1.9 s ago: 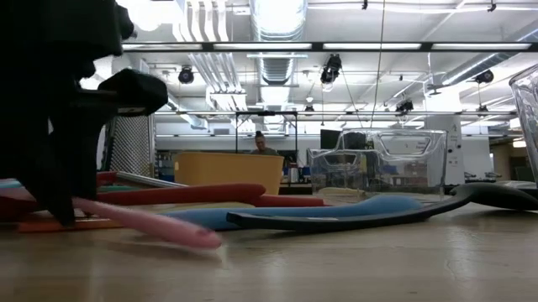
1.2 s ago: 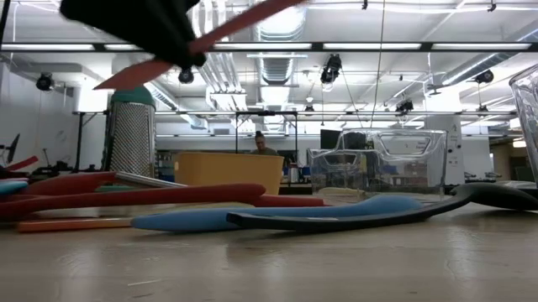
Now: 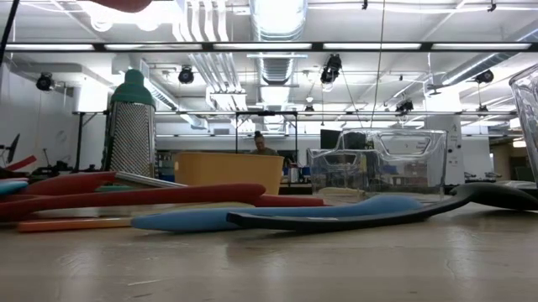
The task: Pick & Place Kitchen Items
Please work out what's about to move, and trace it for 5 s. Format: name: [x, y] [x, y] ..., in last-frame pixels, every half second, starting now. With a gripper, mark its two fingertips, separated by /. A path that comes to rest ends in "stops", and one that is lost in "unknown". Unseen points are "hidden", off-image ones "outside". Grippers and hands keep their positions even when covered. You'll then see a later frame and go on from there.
pink silicone spatula: [124, 3] [153, 4] [155, 5] [155, 8] [173, 24] [301, 65] [485, 42] hidden hidden hidden hidden
clear plastic bin: [528, 117] [528, 117] [528, 117] [528, 117] [528, 117] [528, 117] [528, 117] [528, 117] [528, 117] [533, 107] [533, 107]
robot's left gripper: outside outside outside outside outside outside outside outside [181, 19]/outside [92, 79]/[38, 53] [17, 116]/outside

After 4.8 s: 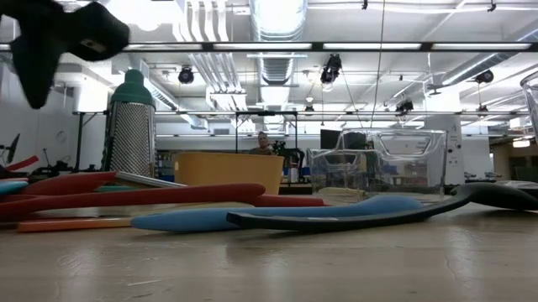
teal silicone spatula: [8, 186] [8, 186] [8, 186] [7, 187] [5, 205] [10, 223] [45, 185] [99, 224] [99, 224] [99, 224] [98, 214]
robot's left gripper: [41, 104]/outside outside outside outside outside outside [10, 125]/[10, 125] [70, 84]/[67, 84] [91, 137]/[52, 143] [91, 215]/[38, 235] [71, 217]/[60, 221]

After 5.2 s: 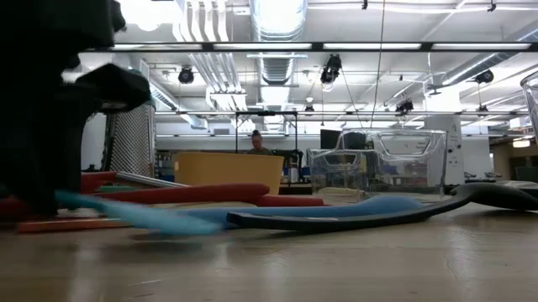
teal silicone spatula: [97, 205] [151, 36] [149, 23] [151, 13] [167, 15] [175, 21] [171, 30] [183, 38] [220, 52] [273, 66] [388, 54]
robot's left gripper: [74, 204]/[63, 207] [163, 50]/[156, 50] outside outside outside outside outside outside outside outside outside
robot's right gripper: outside [518, 8]/[500, 16] outside outside outside outside outside outside outside outside outside

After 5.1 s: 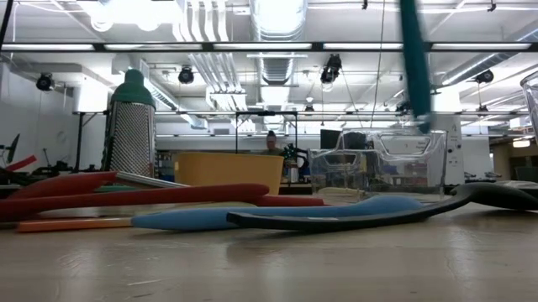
teal silicone spatula: [414, 50] [513, 50] [518, 65] hidden [532, 145] [513, 110] [503, 65] hidden hidden hidden hidden
robot's right gripper: outside outside outside outside outside outside outside outside outside outside [419, 29]/[419, 29]

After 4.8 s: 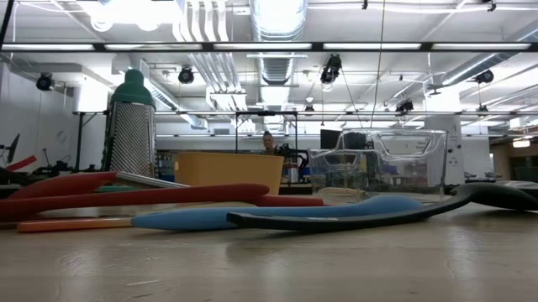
robot's right gripper: outside/[481, 0] [376, 55]/[375, 55] [349, 50]/[349, 50] [342, 48]/[342, 48] [336, 44]/[336, 44] [332, 40]/[332, 40] [332, 39]/[332, 39] [332, 39]/[331, 39] [330, 38]/[330, 38] [329, 36]/[329, 36] [327, 34]/[327, 34]

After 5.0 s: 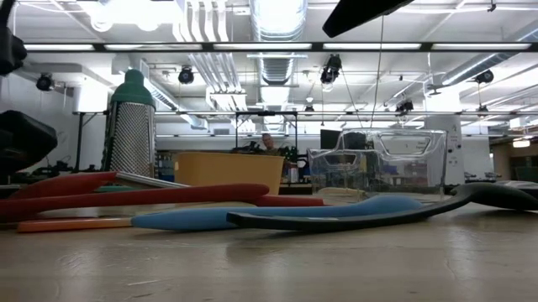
robot's right gripper: [327, 34]/[327, 34] [324, 29]/[324, 30] [328, 40]/[328, 40] [324, 35]/[324, 35] [325, 35]/[324, 35] [323, 34]/[323, 35] [319, 30]/[319, 30] [318, 32]/[318, 32] [319, 35]/[319, 35] [317, 32]/[317, 32] [316, 30]/[316, 31]

